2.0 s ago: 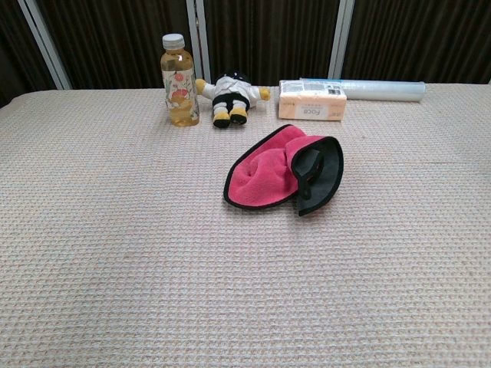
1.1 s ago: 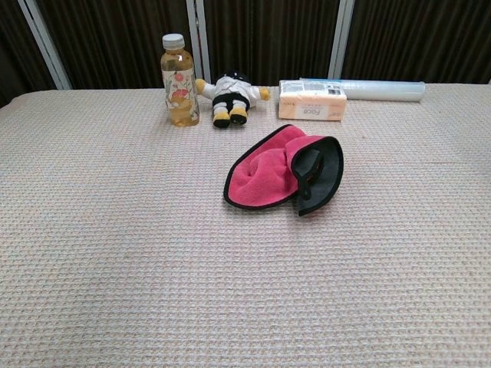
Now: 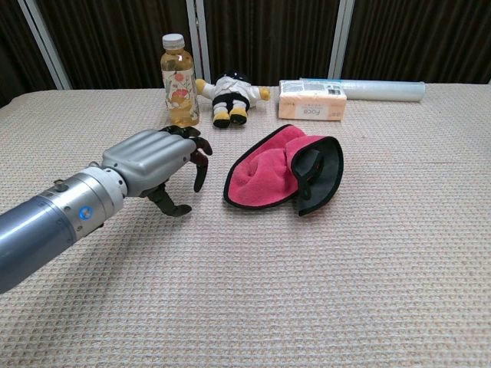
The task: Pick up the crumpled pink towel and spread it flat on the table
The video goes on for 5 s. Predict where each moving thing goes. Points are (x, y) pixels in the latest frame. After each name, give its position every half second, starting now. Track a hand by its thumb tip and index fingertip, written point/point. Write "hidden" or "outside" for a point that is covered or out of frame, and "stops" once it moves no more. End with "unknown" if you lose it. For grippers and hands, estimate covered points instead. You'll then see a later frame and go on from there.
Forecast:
pink towel with black trim: (284, 169) (284, 169) (285, 168) (288, 166) (307, 154) (341, 118) (349, 120) (371, 107) (372, 105) (376, 106) (375, 109)
left robot hand: (190, 209)/(196, 190) (232, 205)/(236, 189) (234, 202)/(234, 197) (235, 185)/(236, 179) (267, 130)/(273, 121) (340, 44)/(348, 33) (366, 43)/(375, 31) (399, 10)/(409, 1) (394, 4)/(403, 0) (385, 1)/(394, 0) (377, 2)/(386, 0)
right robot hand: outside outside outside outside outside outside (470, 144)/(453, 90) (434, 158)/(425, 111) (442, 148)/(438, 107) (445, 157)/(447, 116) (446, 163)/(450, 127)

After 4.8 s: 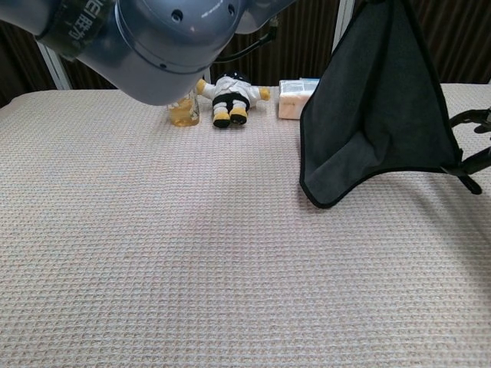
pink towel with black trim: (376, 107) (373, 112) (367, 114) (355, 109) (343, 99) (334, 88) (337, 92) (351, 129) (341, 164) (331, 171) (329, 184)
left robot hand: (377, 0)/(387, 0) (377, 5)/(386, 0) (360, 7)/(369, 0) (315, 8)/(323, 0) (288, 9)/(294, 1) (279, 7)/(286, 1) (264, 49)/(269, 41) (232, 132)/(234, 123) (243, 161)/(242, 153) (244, 184)/(239, 178) (237, 205)/(233, 198)
right robot hand: (443, 167)/(447, 126) (450, 157)/(453, 130) (461, 128)/(462, 112) (459, 60)/(458, 47) outside outside (450, 48)/(447, 35) (453, 94)/(445, 83) (445, 158)/(437, 146) (447, 188)/(440, 176) (458, 217)/(452, 206)

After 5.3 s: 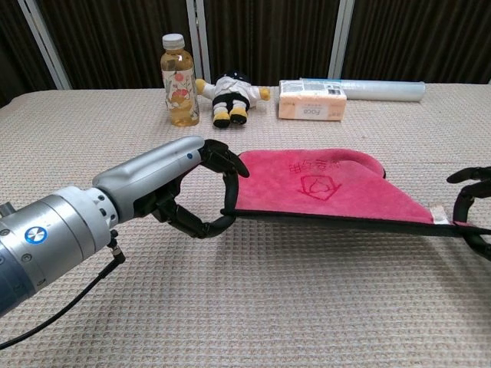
pink towel with black trim: (328, 192) (326, 203) (323, 213) (331, 223) (338, 236) (342, 248) (342, 248) (342, 248) (342, 249) (340, 251) (332, 256)
left robot hand: (232, 218)/(229, 210) (220, 227)/(217, 220) (211, 243)/(207, 235) (215, 266)/(214, 250) (199, 271)/(212, 238) (173, 260)/(203, 205) (138, 234)/(176, 202) (205, 251)/(241, 222) (232, 295)/(275, 267) (217, 335)/(266, 307) (198, 348)/(249, 319)
right robot hand: (465, 234)/(460, 223) (473, 255)/(467, 244) (473, 275)/(467, 263) (483, 279)/(476, 266) outside outside outside outside outside outside outside

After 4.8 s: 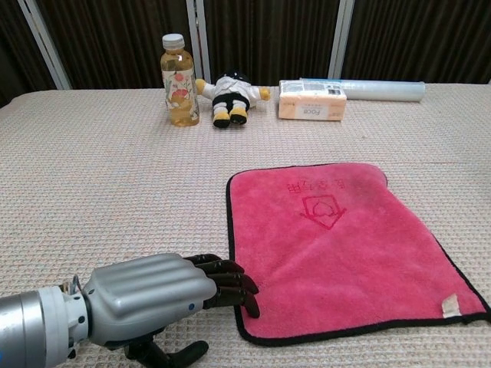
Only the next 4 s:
pink towel with black trim: (337, 254) (326, 259) (321, 261) (321, 261) (320, 261) (317, 258) (313, 255) stops
left robot hand: (206, 345)/(256, 316) (184, 353)/(238, 324) (197, 293)/(248, 255) (213, 228)/(256, 195) (209, 218)/(243, 194) (194, 219)/(228, 196) (185, 219)/(219, 195) (184, 215)/(222, 154) (92, 214)/(129, 121)

